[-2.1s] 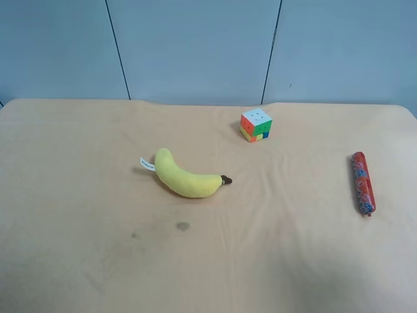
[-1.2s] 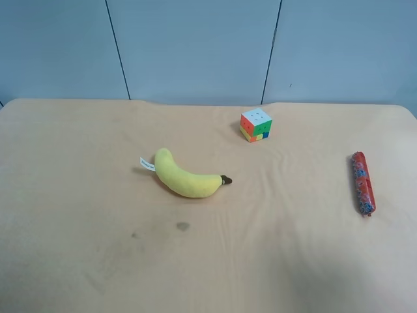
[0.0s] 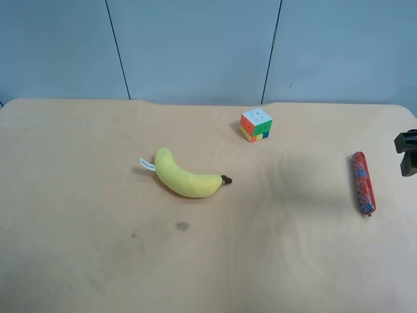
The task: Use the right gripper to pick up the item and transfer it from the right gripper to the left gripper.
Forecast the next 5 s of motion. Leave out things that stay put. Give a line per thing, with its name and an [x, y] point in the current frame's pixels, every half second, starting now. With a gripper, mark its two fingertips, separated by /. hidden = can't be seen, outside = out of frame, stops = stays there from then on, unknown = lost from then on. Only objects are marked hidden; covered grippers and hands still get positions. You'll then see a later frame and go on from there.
red wrapped sausage: [364, 184] [364, 184] [364, 184] [364, 184] [363, 184] [359, 183] [341, 178] [337, 180] [346, 183] [346, 164] [325, 133]
right gripper: [403, 171]/[397, 147] [384, 193]/[382, 173] [378, 190]/[378, 174] [347, 193]/[349, 178] [334, 189]/[337, 176] [322, 188]/[325, 176] [311, 177]/[318, 187] [313, 176]/[325, 189] [321, 174]/[336, 191] [322, 159]/[336, 174] [306, 138]/[317, 149]

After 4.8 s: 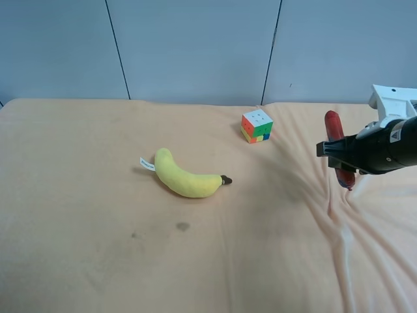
red wrapped sausage: [339, 150] [304, 108] [263, 66] [204, 49] [186, 48] stops
right gripper: [318, 150]/[330, 163] [287, 121]/[298, 127] [256, 96]/[262, 87] [202, 89]/[208, 70] [184, 90]/[190, 70] stops

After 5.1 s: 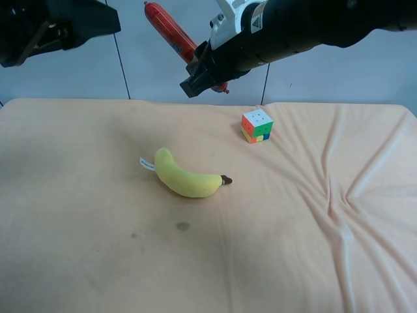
red wrapped sausage: [186, 48] [186, 48] [186, 48] [186, 48] [186, 48] [186, 48] [190, 45] [194, 45] [196, 46] stops
left gripper: [119, 22]/[81, 36] [139, 12]/[107, 24] [160, 2]/[132, 12] [183, 0]/[160, 5] [199, 6]/[175, 16] [207, 1]/[182, 12] [217, 0]/[193, 9] [213, 1]/[193, 10] [205, 3]/[189, 13] [198, 5]/[186, 14] [198, 4]/[186, 14]

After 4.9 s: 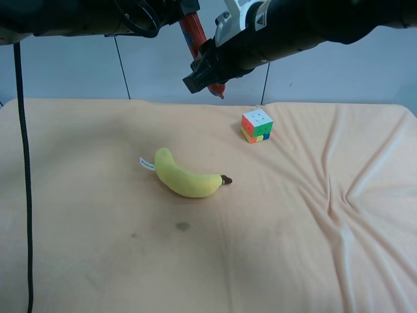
red wrapped sausage: [199, 46] [197, 45] [197, 45] [198, 46] [202, 55] [199, 54] [181, 51] [179, 51] stops
left gripper: [198, 5]/[186, 14] [198, 3]/[186, 12] [199, 3]/[186, 12] [200, 3]/[188, 13] [206, 11]/[195, 21] [205, 10]/[194, 21] [194, 2]/[185, 15] stops
right gripper: [187, 86]/[194, 67] [184, 82]/[192, 63] [180, 78]/[190, 63] [178, 78]/[186, 63] [169, 71]/[190, 85] [185, 70]/[212, 80] [275, 48]/[327, 51] outside outside outside outside

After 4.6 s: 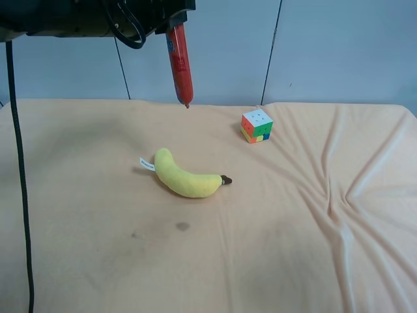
red wrapped sausage: [178, 53] [178, 53] [178, 53] [178, 53] [178, 53] [174, 57] [142, 80] [101, 127] [94, 159] [101, 165] [109, 170]
left gripper: [195, 4]/[186, 17] [195, 4]/[186, 17] [195, 5]/[186, 18] [195, 5]/[186, 18] [195, 5]/[186, 18] [191, 9]/[182, 22] [161, 39]/[153, 53] [126, 91]/[115, 102] [123, 124]/[111, 134] [124, 131]/[116, 128] [119, 125]/[115, 104]

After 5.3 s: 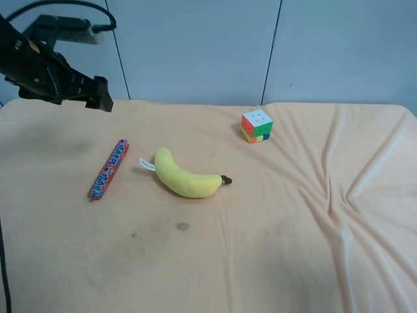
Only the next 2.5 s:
left gripper: [110, 106]/[104, 83] [61, 95]/[35, 60] outside outside outside outside

